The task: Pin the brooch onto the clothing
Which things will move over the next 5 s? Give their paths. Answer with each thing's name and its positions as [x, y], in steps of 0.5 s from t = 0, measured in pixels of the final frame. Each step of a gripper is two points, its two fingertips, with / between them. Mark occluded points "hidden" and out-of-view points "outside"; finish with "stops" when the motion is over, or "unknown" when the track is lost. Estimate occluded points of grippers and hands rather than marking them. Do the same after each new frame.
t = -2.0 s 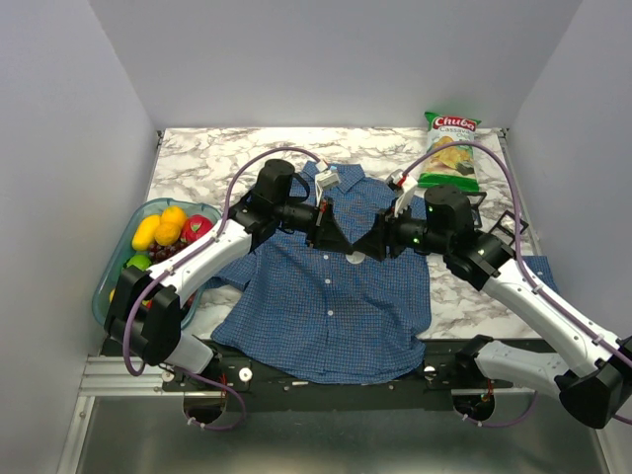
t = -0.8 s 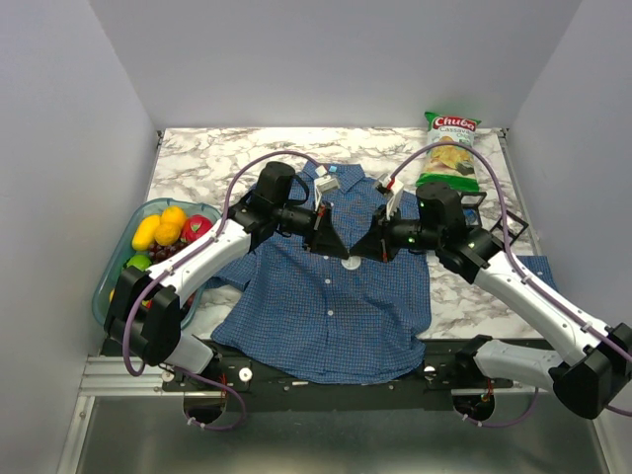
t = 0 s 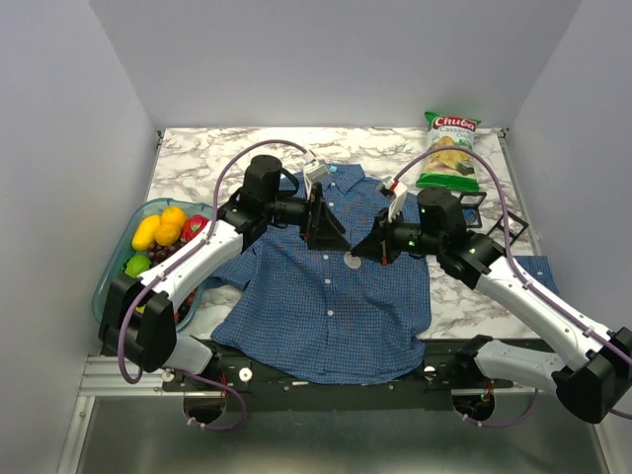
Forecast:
round white brooch: [353, 260] [347, 236] [345, 226] [347, 221] [348, 221] [348, 223] [353, 233] [359, 240] stops
robot's left gripper: [346, 231]/[351, 246] [333, 213]/[340, 223] [341, 211]/[340, 215] [341, 214]/[340, 217] [341, 217]/[341, 218] [341, 221]/[341, 221] [347, 230]/[347, 230] [353, 236]/[353, 236] [353, 239]/[353, 239] stops
robot's right gripper: [352, 251]/[352, 251] [349, 227]/[349, 227] [348, 216]/[348, 216] [351, 212]/[351, 212] [351, 212]/[351, 212] [352, 213]/[352, 213] [355, 228]/[364, 222] [356, 231]/[368, 222] [357, 236]/[362, 231] [359, 235]/[360, 233] [359, 236]/[359, 236]

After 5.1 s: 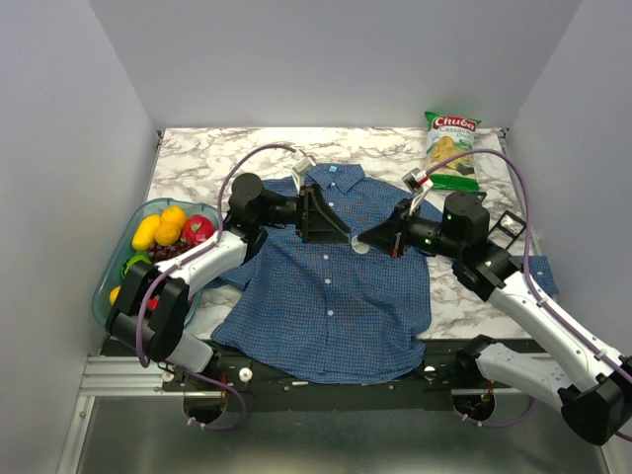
round white brooch: [360, 244] [358, 222] [358, 219] [355, 219] [352, 219] [350, 218] [349, 216] [335, 206] hidden hidden hidden
robot's left gripper: [350, 228]/[348, 236] [339, 208]/[341, 221] [346, 219]/[347, 226] [348, 221]/[348, 226] [348, 221]/[348, 225] [349, 223]/[349, 223] [347, 222]/[347, 222] [333, 211]/[333, 211] [344, 209]/[344, 209] [353, 213]/[353, 213] [345, 228]/[345, 228]
robot's right gripper: [360, 235]/[360, 235] [362, 212]/[362, 212] [362, 209]/[362, 209] [357, 210]/[357, 210] [354, 210]/[354, 210] [352, 211]/[352, 211] [358, 216]/[369, 208] [392, 200]/[419, 199] [417, 187]/[448, 191] [429, 197]/[459, 202] [405, 229]/[427, 231]

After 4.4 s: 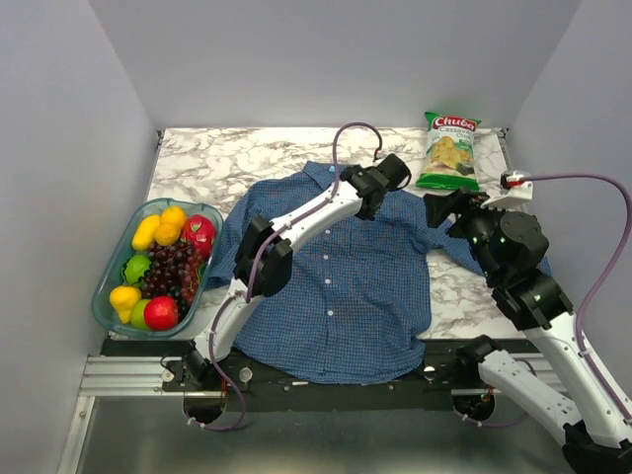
robot's left gripper: [353, 212]/[353, 212] [345, 230]/[345, 230] [326, 208]/[326, 208] [282, 209]/[282, 209] [276, 193]/[276, 193] [266, 190]/[266, 190] [274, 194]/[274, 194] [326, 203]/[326, 203] [334, 210]/[334, 210] [341, 215]/[341, 215] [345, 218]/[345, 218]
robot's right gripper: [429, 194]/[459, 198] [415, 218]/[439, 221] [362, 246]/[382, 244] [318, 229]/[337, 226] [301, 243]/[321, 239] [281, 248]/[300, 243] [313, 230]/[338, 224] [382, 231]/[408, 232] [396, 237]/[421, 240] [399, 239]/[423, 243] [397, 243]/[421, 247]

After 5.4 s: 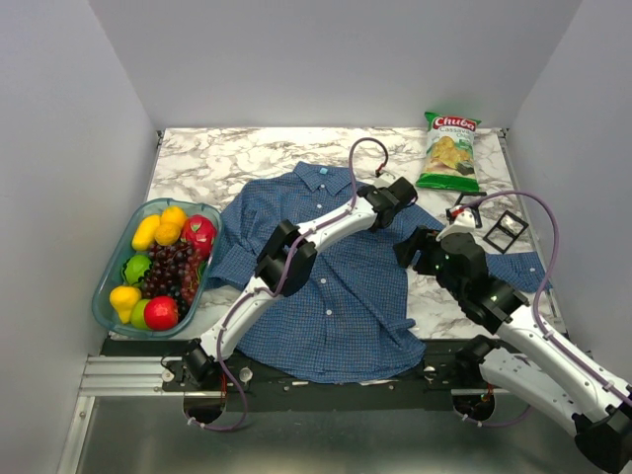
robot's left gripper: [347, 218]/[347, 218] [352, 222]/[352, 222] [361, 225]/[361, 225] [366, 226]/[366, 226] [374, 232]/[374, 232] [374, 235]/[374, 235] [374, 235]/[374, 235] [376, 224]/[376, 224] [365, 224]/[365, 224] [368, 227]/[368, 227] [376, 231]/[376, 231]
robot's right gripper: [396, 245]/[420, 248] [395, 246]/[419, 250] [393, 248]/[417, 251] [389, 251]/[413, 254] [384, 254]/[409, 258] [392, 250]/[417, 255] [391, 250]/[415, 256] [398, 244]/[421, 250] [406, 246]/[430, 252] stops

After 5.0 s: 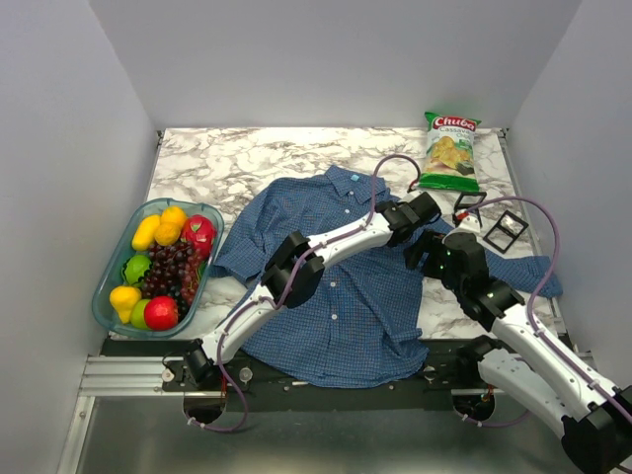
robot's left gripper: [376, 232]/[376, 232] [383, 234]/[383, 234] [397, 231]/[397, 231] [377, 247]/[377, 247] [377, 278]/[377, 278] [366, 276]/[366, 276] [365, 283]/[365, 283] [365, 284]/[365, 284] [358, 274]/[361, 285] [361, 267]/[363, 274] [364, 272]/[366, 278]
robot's right gripper: [407, 250]/[430, 256] [406, 253]/[429, 259] [406, 253]/[430, 259] [405, 248]/[428, 250] [386, 260]/[397, 253] [379, 269]/[383, 260] [374, 273]/[377, 266] [372, 275]/[372, 275] stops

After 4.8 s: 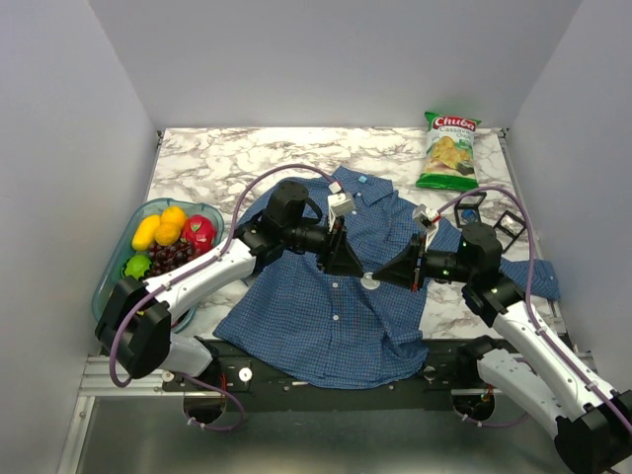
robot's left gripper: [363, 267]/[365, 274] [365, 278]/[365, 280] [365, 281]/[365, 281] [363, 265]/[363, 265] [381, 232]/[381, 232] [378, 220]/[378, 220] [376, 227]/[376, 227] [379, 229]/[379, 229] [382, 230]/[382, 230] [393, 235]/[393, 235] [386, 233]/[386, 233]
robot's right gripper: [374, 274]/[374, 274] [373, 274]/[373, 274] [372, 273]/[372, 273] [372, 263]/[381, 254] [407, 239]/[425, 238] [413, 242]/[432, 243] [415, 244]/[434, 244] [413, 246]/[431, 246] [411, 248]/[429, 248] stops

